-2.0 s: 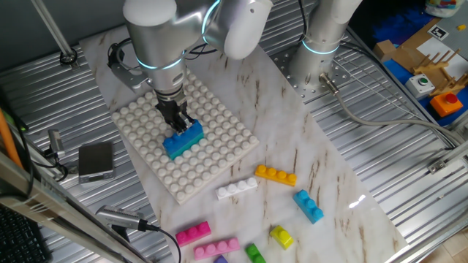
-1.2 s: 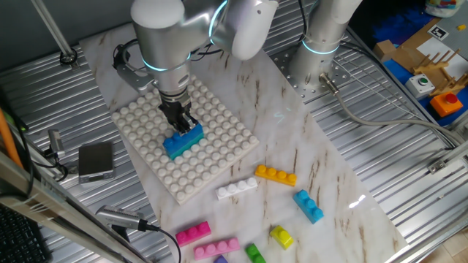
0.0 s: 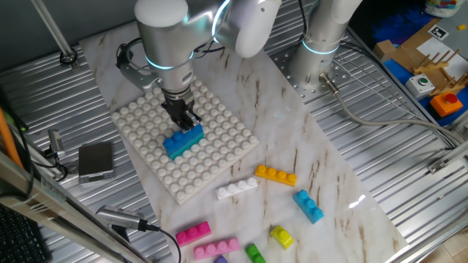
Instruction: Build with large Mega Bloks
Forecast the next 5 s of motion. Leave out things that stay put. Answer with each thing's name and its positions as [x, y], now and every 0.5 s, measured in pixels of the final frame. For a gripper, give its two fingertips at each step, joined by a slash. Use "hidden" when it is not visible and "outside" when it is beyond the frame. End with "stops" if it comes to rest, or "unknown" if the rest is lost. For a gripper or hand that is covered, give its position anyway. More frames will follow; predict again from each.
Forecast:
gripper: [183, 132]/[183, 132] [186, 130]/[186, 130] [189, 129]/[189, 129] [189, 129]/[189, 129] [189, 129]/[189, 129] [187, 132]/[187, 132] [179, 147]/[179, 147] [175, 153]/[175, 153] [173, 155]/[173, 155] [170, 151]/[170, 151] [169, 150]/[169, 150]

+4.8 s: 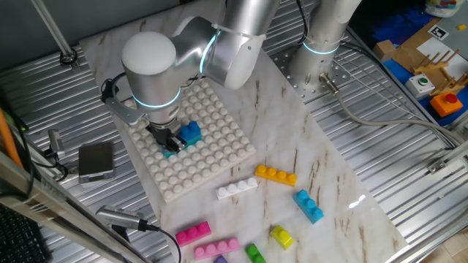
gripper: [169, 150]/[169, 150] [169, 149]/[169, 149] [174, 147]/[174, 147] [181, 144]/[181, 144] [183, 140]/[183, 140] [189, 138]/[189, 138] [192, 137]/[192, 137] [192, 135]/[192, 135] [193, 137]/[193, 137] [195, 147]/[195, 147] [197, 149]/[197, 149]

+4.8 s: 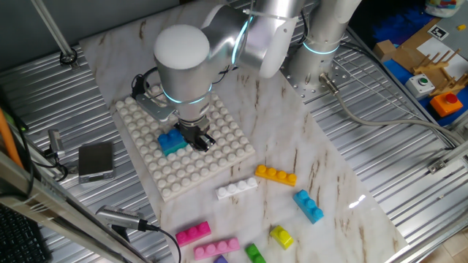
gripper: [196, 149]/[196, 149] [196, 149]/[196, 149] [196, 150]/[196, 150] [208, 162]/[203, 158] [227, 183]/[218, 175] [224, 180]/[219, 175] [226, 181]/[221, 175] [236, 189]/[225, 175] [240, 194]/[230, 180] stops

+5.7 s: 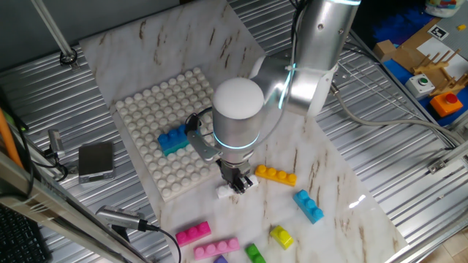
white four-stud block: [237, 187] [231, 179] [223, 172] [222, 168] [222, 168] [221, 167] [221, 168] [221, 169] [208, 156] [193, 140] [181, 126]
gripper: [236, 190]/[232, 185] [230, 184]/[225, 179] [220, 174]/[214, 169] [219, 171]/[213, 166] [219, 172]/[214, 166] [219, 171]/[214, 166] [219, 172]/[213, 166] [219, 172]/[214, 166] [218, 170]/[213, 165] [197, 145]/[192, 140] [179, 130]/[174, 125]

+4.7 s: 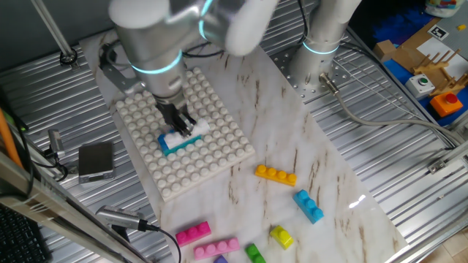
white four-stud block: [186, 134] [181, 126] [180, 127] [179, 128] stops
gripper: [184, 135]/[179, 130] [178, 127]/[173, 123] [177, 128]/[171, 124] [176, 129]/[171, 125] stops

